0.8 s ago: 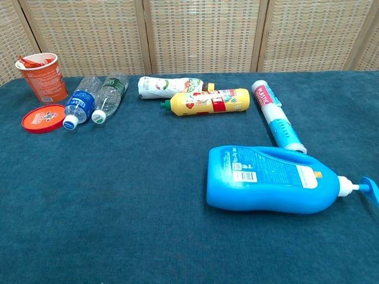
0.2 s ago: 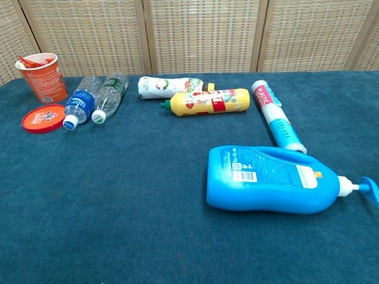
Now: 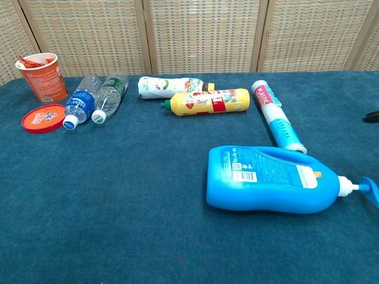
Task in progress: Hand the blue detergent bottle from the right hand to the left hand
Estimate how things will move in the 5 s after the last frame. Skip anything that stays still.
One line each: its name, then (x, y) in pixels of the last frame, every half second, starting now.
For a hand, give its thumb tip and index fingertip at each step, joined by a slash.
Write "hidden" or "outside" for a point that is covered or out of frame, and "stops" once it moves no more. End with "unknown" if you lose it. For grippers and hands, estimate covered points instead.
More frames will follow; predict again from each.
blue detergent bottle: (274, 180) (274, 180) (269, 180) (263, 171) (256, 156) (228, 123) (180, 102) (157, 105) (151, 108) (144, 111) (139, 112)
left robot hand: outside outside outside outside outside outside (7, 80)/(37, 2) (77, 70)/(109, 15) (110, 74)/(139, 34) (136, 77)/(157, 48) (146, 77)/(153, 56)
right robot hand: (378, 180)/(364, 120) (367, 211)/(332, 153) (342, 206)/(320, 164) (334, 187)/(317, 153) (330, 160)/(316, 133) (309, 100)/(289, 73) (255, 62)/(231, 38) (227, 57)/(201, 37) (221, 61)/(195, 41) (214, 63)/(188, 43) (211, 64)/(185, 44)

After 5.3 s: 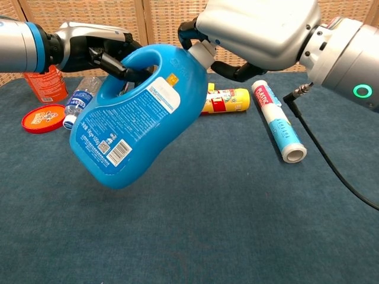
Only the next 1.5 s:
blue detergent bottle: (141, 112) (143, 112) (140, 101) (117, 82)
left robot hand: (149, 75)/(149, 62) (155, 73)/(155, 62) (148, 62)/(149, 50) (111, 42)/(113, 30)
right robot hand: (212, 66)/(186, 46) (231, 78)/(177, 28) (271, 67)/(216, 7) (336, 55)/(308, 0)

